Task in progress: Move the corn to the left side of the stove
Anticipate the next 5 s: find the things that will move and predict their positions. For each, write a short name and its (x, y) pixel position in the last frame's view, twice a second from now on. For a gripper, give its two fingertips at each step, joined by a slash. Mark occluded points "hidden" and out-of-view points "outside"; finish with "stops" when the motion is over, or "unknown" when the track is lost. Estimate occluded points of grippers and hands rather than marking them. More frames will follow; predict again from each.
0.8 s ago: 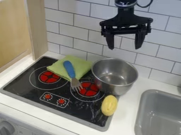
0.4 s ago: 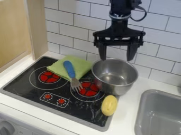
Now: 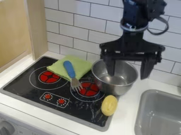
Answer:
yellow toy corn: (109, 105) (109, 105) (109, 105) (115, 107) (120, 108) (123, 105) (93, 96) (44, 87) (19, 78) (15, 75) (20, 76)
black robot gripper: (112, 76)/(143, 79) (108, 91)/(137, 96) (104, 106)/(132, 113) (106, 109)/(130, 115) (108, 112)/(129, 118) (110, 109)/(130, 115) (78, 99)/(104, 103) (31, 95)/(57, 94) (8, 87)/(31, 85) (4, 82)/(26, 81) (11, 83)/(30, 81)

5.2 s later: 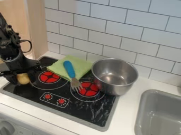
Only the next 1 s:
yellow toy corn: (24, 77) (28, 76) (31, 75)
black robot gripper: (15, 84)/(33, 82) (16, 81)/(36, 78) (16, 77)/(38, 73)

